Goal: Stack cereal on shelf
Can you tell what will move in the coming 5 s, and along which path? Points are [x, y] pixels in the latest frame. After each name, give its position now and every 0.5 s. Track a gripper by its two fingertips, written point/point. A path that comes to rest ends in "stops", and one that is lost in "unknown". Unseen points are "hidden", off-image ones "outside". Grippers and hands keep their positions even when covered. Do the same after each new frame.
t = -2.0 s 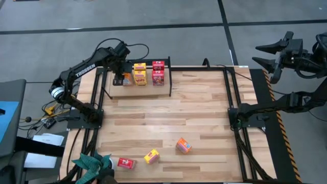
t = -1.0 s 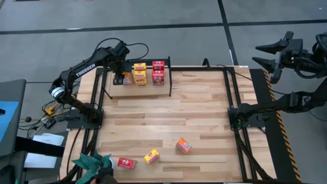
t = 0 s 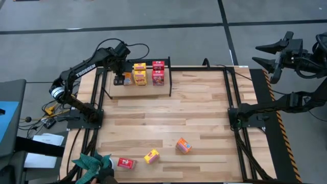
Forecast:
robot's left gripper: [125, 71]/[124, 78] [123, 69]/[123, 76] [119, 66]/[121, 74] [134, 88]/[134, 95] [130, 123]/[131, 131] [133, 140]/[133, 150] [143, 158]/[142, 167] [138, 154]/[137, 165] [139, 155]/[139, 166] [136, 154]/[135, 170] [127, 159]/[127, 175]

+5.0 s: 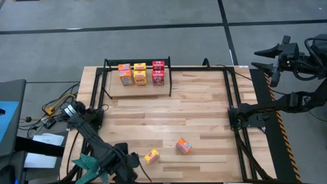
robot's left gripper: [127, 159]/[127, 175] [129, 160]/[128, 175] [129, 159]/[129, 172] [129, 160]/[129, 171] [130, 159]/[130, 170] [129, 161]/[129, 169] [128, 154]/[128, 163] [133, 146]/[133, 155] [134, 148]/[136, 160] [138, 148]/[139, 161] [138, 150]/[139, 162]

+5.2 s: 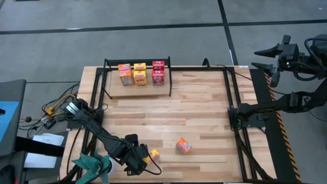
red cereal box: hidden hidden hidden hidden [149, 94] [152, 89] [156, 87] [158, 86] stops
robot's left gripper: [139, 150]/[139, 161] [138, 153]/[139, 161] [136, 154]/[136, 160] [129, 131]/[130, 137] [141, 100]/[142, 105] [149, 84]/[150, 89] [157, 84]/[157, 88] [157, 82]/[157, 87] [157, 81]/[157, 86] stops

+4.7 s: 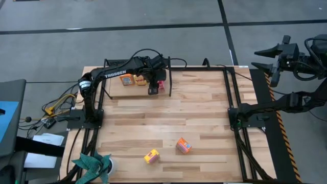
robot's left gripper: [158, 80]/[158, 86] [158, 80]/[159, 85] [160, 78]/[160, 84] [159, 76]/[160, 83] [157, 74]/[158, 82] [167, 74]/[168, 78] [169, 79]/[169, 80] [169, 81]/[169, 81] [167, 82]/[167, 82] [166, 81]/[166, 81] [164, 89]/[164, 92]

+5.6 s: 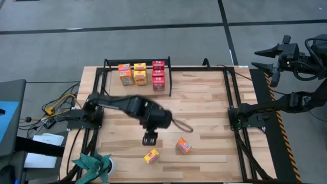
robot's left gripper: [157, 127]/[156, 136] [153, 143]/[156, 152] [152, 152]/[155, 161] [153, 151]/[157, 159] [153, 152]/[158, 160] [151, 150]/[155, 159] [152, 151]/[156, 159] [148, 149]/[153, 157] [147, 154]/[151, 161] [153, 151]/[156, 159] [150, 149]/[154, 156]

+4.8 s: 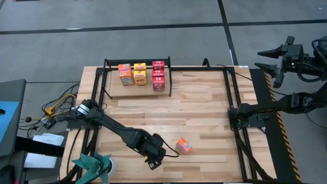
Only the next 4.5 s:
robot's left gripper: [151, 150]/[155, 157] [150, 151]/[154, 159] [151, 153]/[156, 160] [150, 149]/[154, 157] [162, 143]/[165, 151] [160, 138]/[162, 149] [166, 138]/[171, 148] [159, 147]/[165, 158] [150, 146]/[158, 156] [149, 148]/[157, 158]

